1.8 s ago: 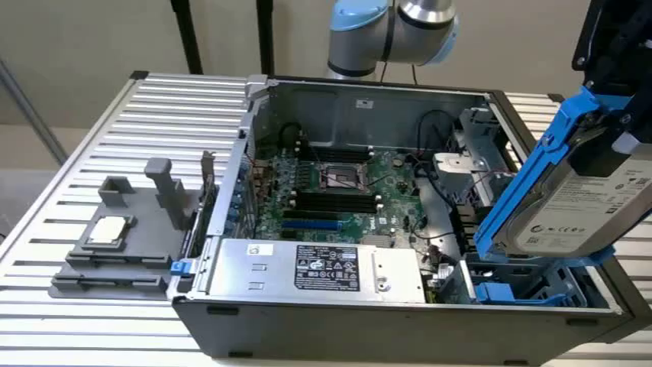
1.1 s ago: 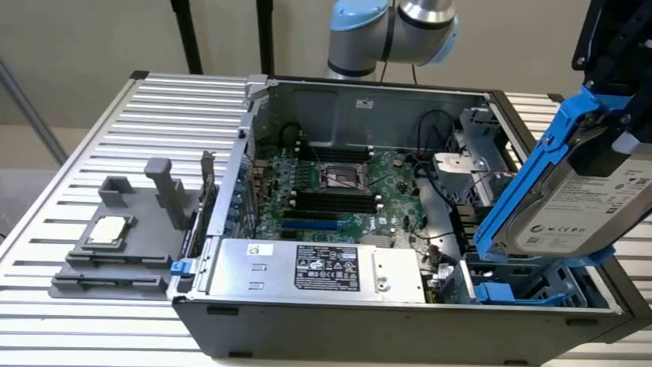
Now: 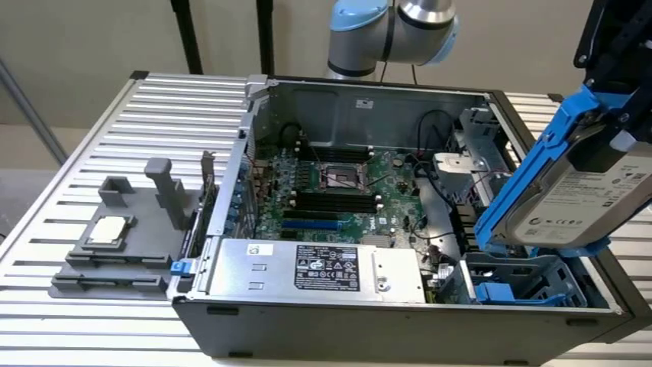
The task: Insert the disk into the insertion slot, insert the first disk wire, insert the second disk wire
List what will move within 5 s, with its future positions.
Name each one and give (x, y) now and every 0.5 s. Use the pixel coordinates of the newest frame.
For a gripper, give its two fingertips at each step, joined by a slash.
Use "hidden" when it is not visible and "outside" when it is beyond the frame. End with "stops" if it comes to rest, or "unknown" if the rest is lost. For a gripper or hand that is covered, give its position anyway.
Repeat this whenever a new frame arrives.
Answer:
hard disk in blue caddy: (588, 178) (592, 184) (593, 193) (589, 201) (584, 206) (579, 212) (576, 216) (573, 217) (571, 218) stops
gripper: (573, 139)/(590, 162) (577, 147)/(594, 170) (575, 156)/(591, 179) (571, 165)/(587, 188) (567, 170)/(582, 193) (562, 177)/(576, 200) (558, 183)/(572, 205) (556, 184)/(570, 206) (555, 186)/(569, 208) (554, 189)/(568, 211) (553, 190)/(566, 213)

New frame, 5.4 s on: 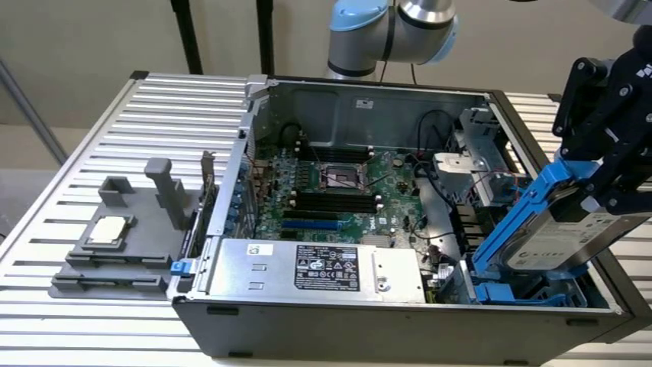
gripper: (552, 191)/(565, 214) (551, 192)/(564, 215) (550, 194)/(563, 216) (549, 195)/(562, 217) (549, 196)/(562, 219) (548, 198)/(561, 220) (547, 200)/(560, 222) (546, 200)/(558, 223) stops

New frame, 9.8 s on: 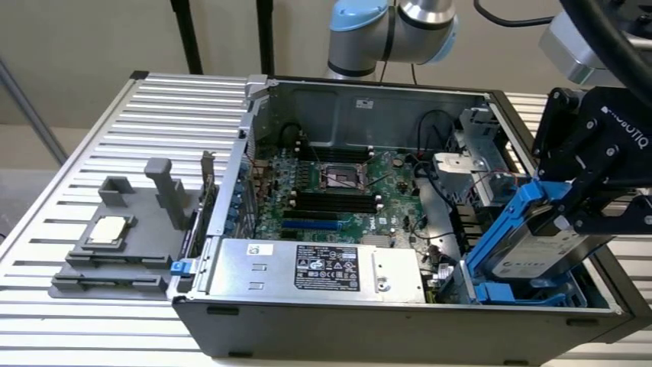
hard disk in blue caddy: (548, 234) (546, 237) (544, 240) (541, 243) (538, 246) (536, 249) (533, 253) (530, 256) (526, 260) (523, 264) (523, 264)
gripper: (531, 207)/(541, 228) (529, 210)/(540, 231) (528, 213)/(538, 234) (526, 216)/(536, 237) (523, 219)/(533, 241) (521, 223)/(530, 244) (518, 226)/(528, 248) (515, 230)/(525, 251) (513, 233)/(522, 255) stops

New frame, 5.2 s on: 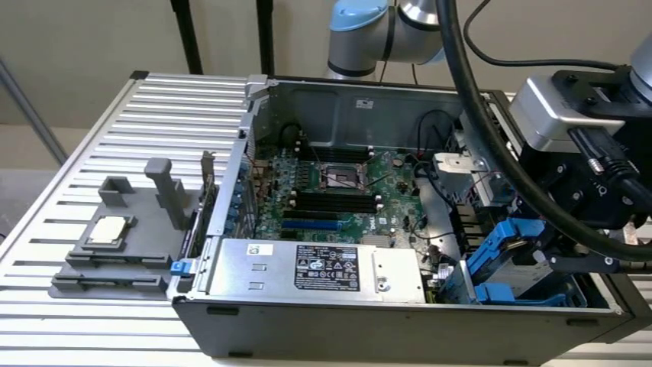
hard disk in blue caddy: (523, 264) (522, 265) (519, 268) (513, 275) (507, 283) (502, 288) stops
gripper: (511, 230)/(524, 259) (516, 224)/(529, 253) (518, 223)/(531, 251) (524, 215)/(538, 244) (527, 211)/(541, 241) (529, 211)/(544, 240) (529, 211)/(544, 240) (529, 211)/(544, 240) (529, 211)/(544, 240) (529, 211)/(544, 240) (543, 211)/(558, 241)

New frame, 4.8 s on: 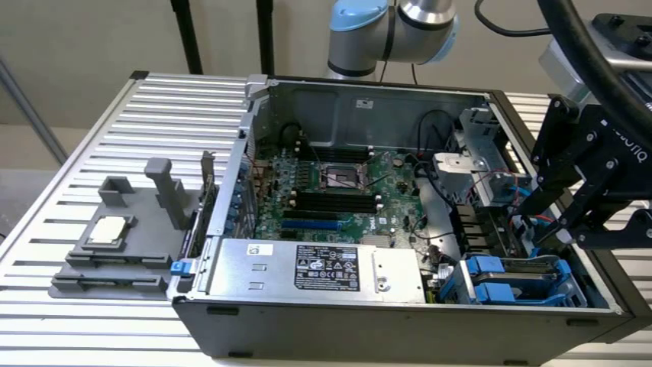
gripper: (535, 211)/(549, 240) (554, 213)/(569, 242) (567, 215)/(582, 243) (562, 216)/(577, 243) (555, 219)/(570, 246) (549, 223)/(563, 249) (544, 227)/(557, 253) (533, 225)/(547, 252) (524, 215)/(546, 255) (523, 219)/(546, 261) (528, 230)/(552, 274)

